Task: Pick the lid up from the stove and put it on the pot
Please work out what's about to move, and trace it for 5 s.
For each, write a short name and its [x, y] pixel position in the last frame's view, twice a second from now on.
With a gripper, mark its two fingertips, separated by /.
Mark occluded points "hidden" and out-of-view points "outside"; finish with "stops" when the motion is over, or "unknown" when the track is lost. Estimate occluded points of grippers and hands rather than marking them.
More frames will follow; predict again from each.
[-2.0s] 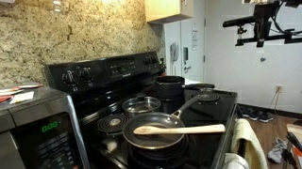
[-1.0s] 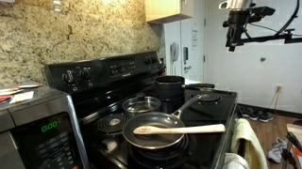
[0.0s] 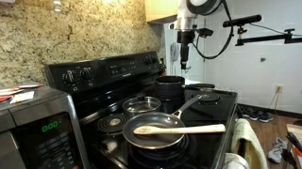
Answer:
gripper: [183, 64]/[183, 69] [181, 66]/[180, 71] [167, 73]/[161, 78] [154, 86]/[147, 92] [145, 92]/[136, 99] [143, 91]/[132, 98] [142, 92]/[130, 98] stops

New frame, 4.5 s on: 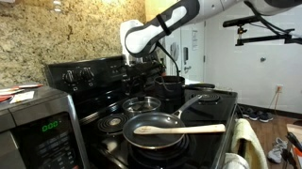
gripper: [143, 92]/[131, 98] [141, 93]/[129, 99] [143, 91]/[130, 97] [144, 91]/[131, 97] [146, 93]/[131, 99] [145, 93]/[130, 99] [145, 93]/[130, 99] [146, 91]/[131, 96] [152, 87]/[138, 90] [156, 88]/[144, 91] [154, 91]/[143, 95]

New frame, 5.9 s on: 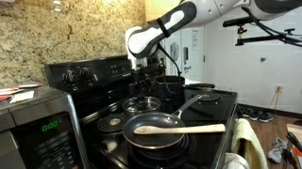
glass lid with black knob: [142, 105] [142, 105] [142, 105] [142, 105] [141, 105] [141, 104] [141, 104] [145, 98] [152, 85] [154, 81] [155, 75]
gripper: [148, 97]/[138, 103] [145, 92]/[135, 97] [144, 97]/[135, 102] [144, 97]/[134, 104] [144, 98]/[134, 104] [143, 98]/[137, 102] [143, 99]/[137, 102] [146, 93]/[140, 95] [156, 78]/[150, 80] [156, 76]/[150, 78] [157, 70]/[151, 71]

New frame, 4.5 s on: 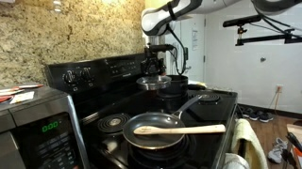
glass lid with black knob: [154, 82] [154, 75] [161, 69] [166, 70] [172, 70] [174, 71] [174, 73] [173, 74] [173, 75] [172, 77] [171, 78]
gripper: [156, 77]/[150, 78] [157, 70]/[150, 71] [163, 64]/[157, 65] [171, 63]/[165, 64] [175, 65]/[169, 66] [176, 67]/[171, 68] [176, 69]/[170, 69] [175, 70]/[169, 71] [175, 70]/[169, 71] [177, 73]/[171, 74] [174, 75]/[168, 75]

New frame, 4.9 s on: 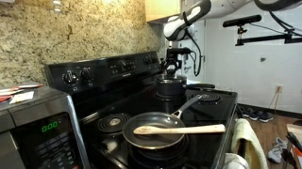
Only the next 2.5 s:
gripper: [174, 75]/[168, 75] [174, 75]/[168, 76] [175, 74]/[165, 75] [175, 69]/[164, 70] [176, 64]/[165, 65] [182, 70]/[170, 71]

